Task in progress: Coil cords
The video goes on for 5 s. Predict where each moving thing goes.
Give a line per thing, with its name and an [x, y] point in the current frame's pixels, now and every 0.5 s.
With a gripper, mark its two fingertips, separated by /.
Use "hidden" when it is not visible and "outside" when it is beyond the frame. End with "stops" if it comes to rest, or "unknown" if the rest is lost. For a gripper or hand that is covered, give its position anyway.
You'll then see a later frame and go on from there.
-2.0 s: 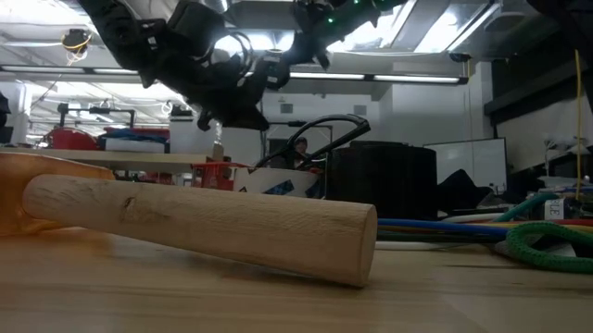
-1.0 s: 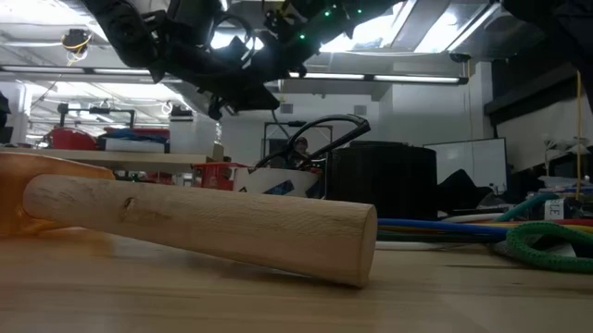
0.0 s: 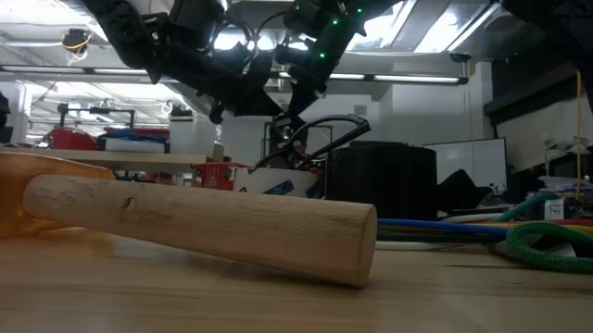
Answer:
black spool of cord: [285, 132] [285, 112] [285, 92] [294, 74] [320, 61] [347, 52] [349, 60] [346, 68] [346, 70] [343, 67] [342, 66]
robot's left gripper: [280, 110]/[280, 110] [274, 123]/[274, 123] [276, 122]/[277, 121] [276, 114]/[279, 113] [272, 102]/[275, 100] [265, 116]/[270, 115] [254, 136]/[256, 137] [262, 127]/[265, 128] [276, 101]/[279, 101] [269, 90]/[273, 91] [268, 92]/[272, 93]
robot's right gripper: [289, 119]/[289, 119] [299, 116]/[299, 116] [292, 76]/[292, 76] [292, 66]/[292, 66] [323, 47]/[323, 47] [351, 44]/[351, 44] [353, 56]/[353, 56] [348, 61]/[348, 61] [348, 61]/[348, 61] [344, 58]/[344, 58] [344, 58]/[344, 58]

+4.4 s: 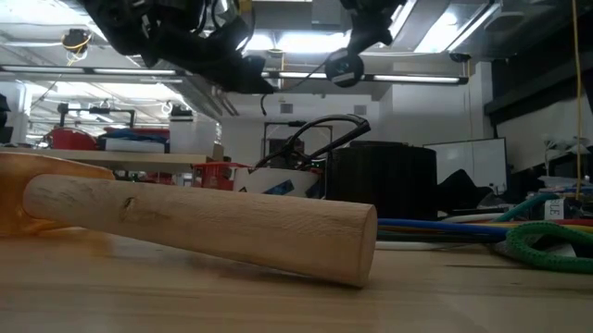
black spool of cord: [344, 68] [342, 66] [341, 66] [318, 49] [275, 54] [241, 70] [255, 108] [283, 130] [294, 109] [296, 101] [298, 96]
robot's left gripper: [270, 88]/[275, 90] [268, 92]/[272, 93] [268, 100]/[268, 100] [267, 102]/[267, 102] [272, 112]/[272, 112] [278, 110]/[278, 110] [279, 104]/[279, 104] [278, 109]/[278, 109] [277, 111]/[277, 111] [282, 99]/[283, 99] [280, 100]/[285, 99]
robot's right gripper: [346, 59]/[346, 59] [344, 58]/[344, 58] [343, 57]/[343, 58] [324, 41]/[324, 41] [284, 41]/[284, 41] [258, 72]/[258, 72] [260, 98]/[260, 98] [287, 124]/[287, 124] [298, 95]/[298, 95] [295, 83]/[295, 83] [296, 81]/[296, 81]

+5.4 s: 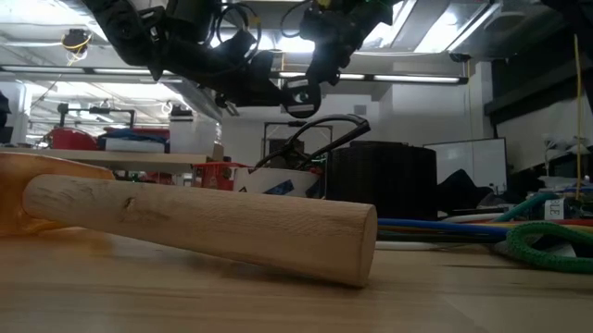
black spool of cord: [301, 97] [303, 89] [292, 85] [276, 82] [261, 78] [228, 111] [191, 152] [161, 181] hidden hidden hidden
robot's left gripper: [279, 103]/[285, 102] [289, 100]/[293, 97] [292, 97]/[292, 97] [289, 93]/[289, 93] [264, 83]/[264, 83] [203, 107]/[203, 107] [178, 150]/[178, 150] [158, 177]/[158, 177] [130, 217]/[130, 216] [130, 221]/[142, 214] [122, 225]/[132, 219]
robot's right gripper: [302, 84]/[302, 84] [299, 75]/[299, 75] [297, 75]/[297, 77] [290, 53]/[290, 56] [330, 16]/[329, 19] outside [397, 18]/[395, 22] [393, 65]/[392, 68] [395, 75]/[393, 78] stops

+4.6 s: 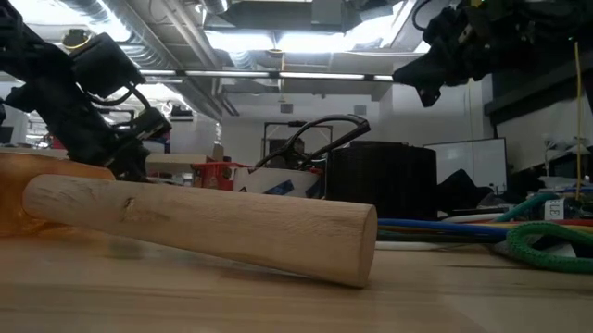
robot's left gripper: [128, 222]/[141, 214] [122, 225]/[132, 219] [118, 227]/[128, 221] [122, 226]/[132, 221] [129, 223]/[139, 218] [133, 222]/[143, 216] [121, 227]/[132, 221] [128, 224]/[137, 218] [118, 228]/[128, 222] [116, 224]/[118, 222] [93, 213]/[93, 213]
robot's right gripper: [395, 76]/[393, 79] [396, 78]/[394, 80] [397, 82]/[396, 85] [398, 84]/[397, 86] [398, 84]/[397, 86] [398, 84]/[397, 86] [400, 87]/[398, 90] [398, 92]/[397, 94] [399, 95]/[398, 97] [401, 99]/[400, 101] [402, 101]/[401, 103]

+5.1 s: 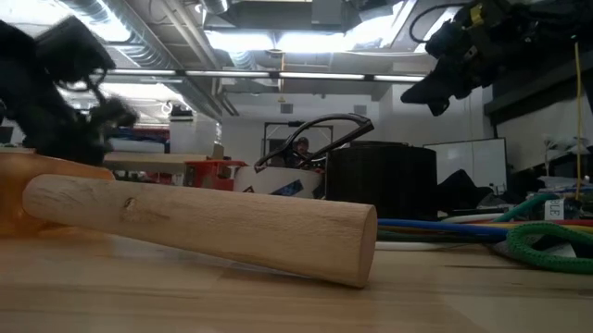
robot's left gripper: [98, 205]/[98, 205] [142, 137]/[143, 137] [145, 95]/[145, 95] [155, 80]/[155, 80] [146, 71]/[146, 71] stops
robot's right gripper: [403, 99]/[401, 101] [431, 36]/[429, 40] [464, 31]/[462, 34] [466, 46]/[464, 50] [452, 71]/[451, 74] [447, 98]/[446, 101] [447, 135]/[448, 136] [448, 136]/[448, 138] [448, 136]/[448, 138] [450, 114]/[450, 116] [454, 104]/[453, 106]

